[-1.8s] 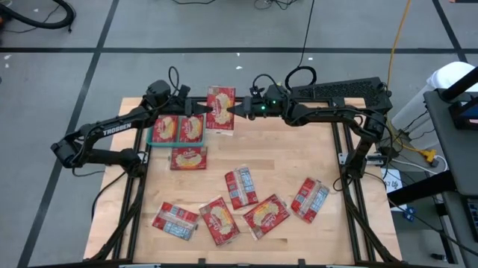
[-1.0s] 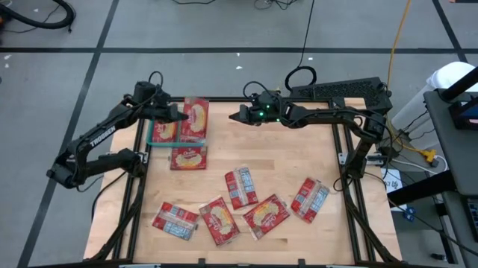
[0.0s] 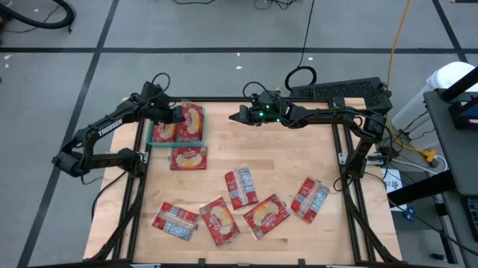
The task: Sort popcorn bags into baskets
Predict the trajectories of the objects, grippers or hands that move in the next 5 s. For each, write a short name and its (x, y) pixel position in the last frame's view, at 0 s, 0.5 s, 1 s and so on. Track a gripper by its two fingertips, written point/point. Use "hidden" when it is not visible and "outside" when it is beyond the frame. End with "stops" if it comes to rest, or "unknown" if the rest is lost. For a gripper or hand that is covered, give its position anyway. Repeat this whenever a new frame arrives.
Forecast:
robot's left gripper: (184, 120)/(185, 119) (187, 125)/(188, 125) (182, 125)/(187, 124) (183, 124)/(189, 124) (179, 129)/(182, 129) (186, 130)/(189, 130) (182, 124)/(185, 124) (179, 155)/(182, 155) (172, 171)/(180, 173) (169, 165)/(179, 172) (180, 166)/(180, 166)
robot's right gripper: (230, 117)/(233, 119) (230, 117)/(233, 119) (229, 118)/(233, 120) (229, 118)/(233, 119) (229, 118)/(233, 120) (229, 118)/(232, 120) (231, 122)/(234, 123) (254, 132)/(257, 130) (263, 143)/(265, 139) (265, 144)/(266, 140) (260, 140)/(262, 136)

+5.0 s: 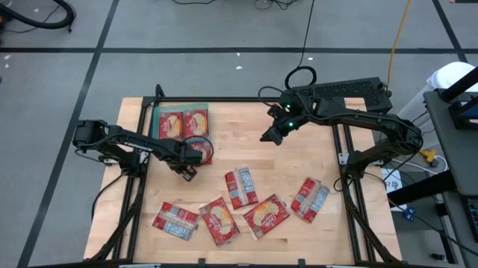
red popcorn bag: (193, 153) (218, 168) (218, 170) (219, 172) (218, 173) (211, 177) (212, 177) (217, 176) (220, 176) (224, 178) (225, 177)
robot's left gripper: (180, 166)/(180, 166) (202, 158)/(202, 158) (200, 162)/(201, 163) (200, 175)/(203, 180) (200, 180)/(204, 185) (202, 175)/(206, 179) (205, 170)/(210, 174) (217, 157)/(220, 167) (219, 161)/(218, 168) (219, 170)/(219, 170) (225, 165)/(225, 170)
robot's right gripper: (260, 140)/(262, 136) (252, 139)/(255, 138) (251, 161)/(256, 162) (244, 158)/(248, 158) (232, 165)/(238, 165) (227, 170)/(230, 169) (228, 166)/(228, 166) (232, 167)/(232, 167) (231, 161)/(231, 161) (230, 159)/(230, 159) (230, 157)/(230, 157)

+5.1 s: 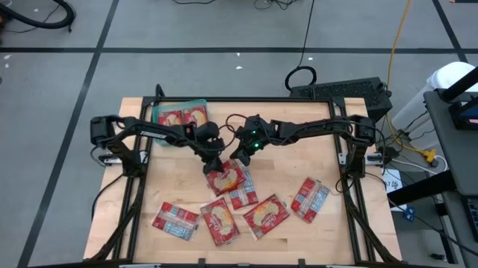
red popcorn bag: (225, 177) (227, 176) (224, 143) (196, 119) (171, 119) (168, 120) (169, 122) stops
robot's left gripper: (223, 168)/(223, 172) (224, 170)/(224, 170) (218, 138)/(219, 138) (188, 116)/(188, 116) (168, 114)/(169, 114) (163, 115)/(163, 115) (164, 120)/(165, 120) (164, 121)/(165, 121) (163, 120)/(165, 120) (155, 116)/(162, 115) (176, 117)/(180, 117)
robot's right gripper: (230, 157)/(230, 157) (232, 151)/(232, 151) (249, 120)/(250, 117) (256, 116)/(257, 114) (258, 122)/(259, 120) stops

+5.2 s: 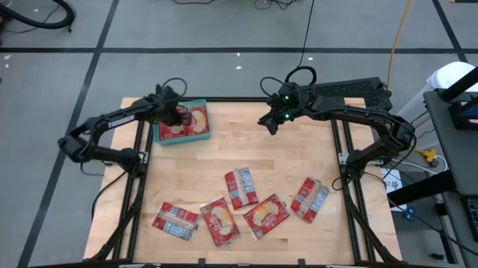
red popcorn bag: (241, 188) (241, 188) (241, 188) (241, 188) (241, 188) (241, 188) (241, 188) (243, 188) (245, 177) (247, 159) (244, 148)
robot's left gripper: (181, 122)/(182, 122) (170, 127)/(170, 127) (171, 118)/(171, 118) (190, 132)/(190, 132) (194, 145)/(195, 146) (204, 152)/(205, 155) (222, 164)/(224, 174) (235, 170)/(236, 181) (239, 174)/(239, 175) (240, 151)/(240, 151) (231, 141)/(231, 141)
robot's right gripper: (258, 123)/(259, 120) (258, 124)/(259, 121) (257, 124)/(259, 122) (263, 148)/(266, 147) (287, 175)/(293, 172) (299, 179)/(306, 174) (281, 178)/(287, 174) (279, 178)/(285, 174) (270, 173)/(276, 170) (254, 162)/(259, 157) (242, 144)/(245, 135)

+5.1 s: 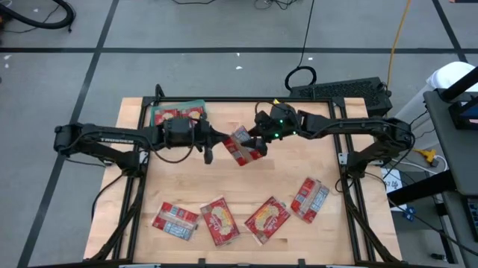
red popcorn bag: (243, 146) (240, 128) (240, 126) (237, 132) (234, 136) (232, 129) (229, 117) (223, 103) (226, 109) (227, 109) (222, 109)
robot's left gripper: (230, 136)/(230, 136) (224, 120)/(225, 122) (206, 120)/(209, 119) (213, 122)/(217, 116) (231, 135)/(235, 128) (239, 128)/(239, 127) (231, 108)/(231, 108) (224, 95)/(224, 95) (227, 99)/(227, 99) (227, 101)/(227, 101) (223, 107)/(223, 107)
robot's right gripper: (241, 144)/(244, 136) (242, 129)/(242, 128) (247, 124)/(247, 121) (241, 133)/(241, 132) (239, 139)/(239, 138) (240, 139)/(240, 138) (243, 132)/(244, 125) (240, 119)/(241, 117) (234, 109)/(235, 109) stops

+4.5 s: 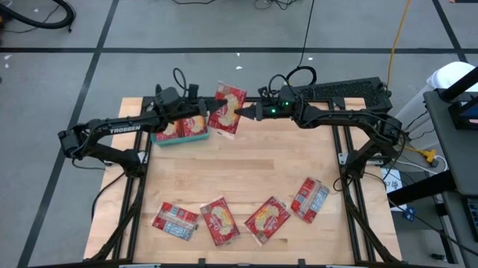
red popcorn bag: (227, 109) (222, 109) (217, 108) (208, 109) (189, 115) (189, 117) (193, 119) stops
robot's left gripper: (227, 101)/(227, 101) (223, 107)/(223, 107) (222, 111)/(222, 111) (202, 108)/(202, 108) (183, 109)/(184, 109) (188, 115)/(189, 114) (192, 118)/(193, 118) (186, 120)/(194, 117) (178, 109)/(184, 107) (186, 115)/(191, 115) (186, 125)/(190, 127)
robot's right gripper: (235, 111)/(235, 111) (238, 109)/(238, 109) (238, 111)/(238, 111) (241, 104)/(242, 105) (242, 103)/(243, 104) (242, 101)/(243, 102) (242, 103)/(244, 103) (243, 104)/(244, 104) (243, 104)/(244, 104) (256, 134)/(259, 134) (298, 170)/(304, 168)

